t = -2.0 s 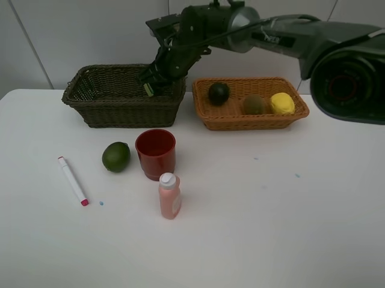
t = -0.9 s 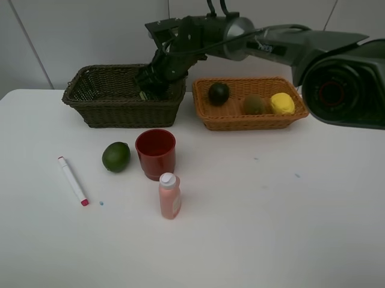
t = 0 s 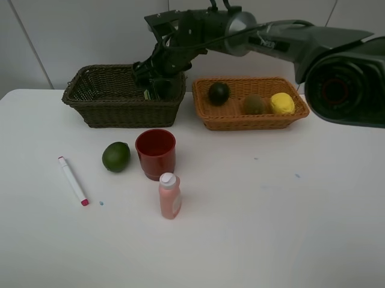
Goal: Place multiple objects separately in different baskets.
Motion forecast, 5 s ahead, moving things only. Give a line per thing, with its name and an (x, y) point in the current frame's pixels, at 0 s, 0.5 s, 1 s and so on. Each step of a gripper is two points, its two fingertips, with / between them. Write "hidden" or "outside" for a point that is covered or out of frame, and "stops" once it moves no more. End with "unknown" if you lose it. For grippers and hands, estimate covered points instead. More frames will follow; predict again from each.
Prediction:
right gripper: (138, 84)/(158, 86) (147, 59)/(162, 53) (165, 47)/(206, 36) (167, 28)/(218, 23) (234, 54)/(290, 38) (348, 110)/(365, 94) outside outside outside outside outside

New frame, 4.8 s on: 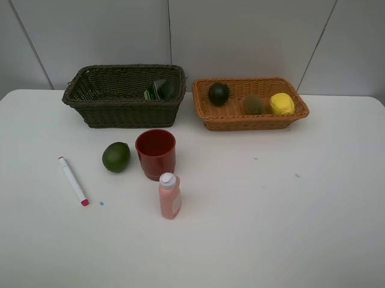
left gripper: outside outside outside outside outside outside outside outside (0, 147)/(13, 118) (3, 173)/(36, 143) (21, 192)/(65, 164)

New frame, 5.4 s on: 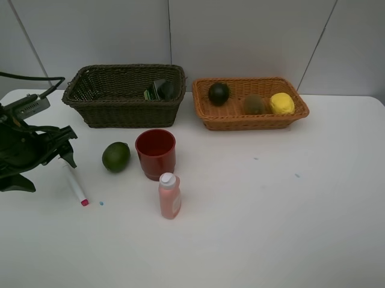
white marker with pink cap: (73, 181) (73, 181) (73, 181) (73, 181) (73, 181) (73, 181) (71, 182) (69, 176) (60, 150) (64, 77) (81, 49)
left gripper: (35, 191)/(76, 167) (40, 181)/(81, 161) (44, 187)/(85, 168) (48, 193)/(89, 175) (51, 196)/(92, 179) (60, 193)/(85, 182) (66, 191)/(80, 185) (66, 183)/(78, 178) (56, 156)/(68, 150) (58, 80)/(71, 74) (78, 53)/(89, 47)

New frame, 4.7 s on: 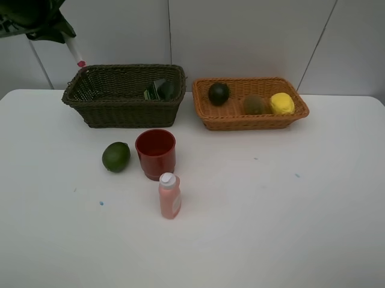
white marker with pink cap: (69, 42) (88, 53) (106, 64) (121, 73) hidden hidden hidden hidden hidden hidden hidden
left gripper: (63, 43)/(75, 37) (86, 59)/(96, 54) (109, 75)/(117, 70) (127, 88)/(133, 84) (125, 86)/(132, 81) (123, 85)/(131, 78) (108, 92)/(130, 91) (90, 102)/(129, 108) (93, 122)/(131, 128) (95, 142)/(132, 149) (97, 158)/(133, 165)

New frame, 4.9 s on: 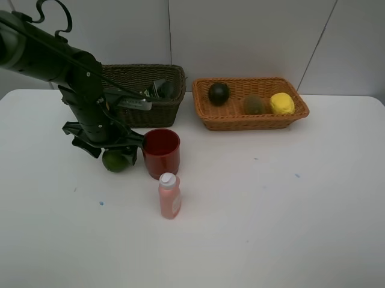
green lime: (116, 157) (116, 157) (116, 157) (115, 158) (114, 152) (112, 145) (127, 96) (149, 40) (174, 57) (200, 73) (222, 88)
left gripper: (97, 158)/(133, 165) (98, 159)/(134, 165) (100, 160)/(133, 166) (102, 161)/(129, 166) (101, 154)/(128, 159) (100, 147)/(127, 152) (115, 97)/(142, 103) (138, 40)/(163, 47) (168, 56)/(187, 65) (197, 72)/(210, 82) (222, 86)/(230, 97)

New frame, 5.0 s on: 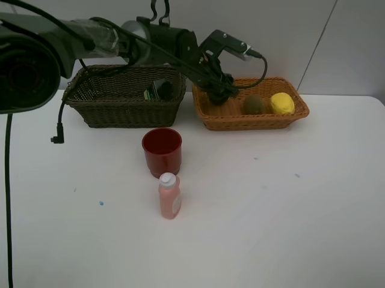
green lime: (222, 88) (224, 88) (228, 93) (233, 102) (235, 106) stops
left gripper: (222, 86)/(230, 97) (223, 84)/(234, 95) (223, 83)/(235, 94) (223, 83)/(235, 94) (214, 73)/(227, 88) (177, 70)/(202, 88) (147, 94)/(174, 115) (137, 114)/(163, 134) (142, 136)/(167, 152) (143, 140)/(166, 154) (146, 144)/(154, 151)

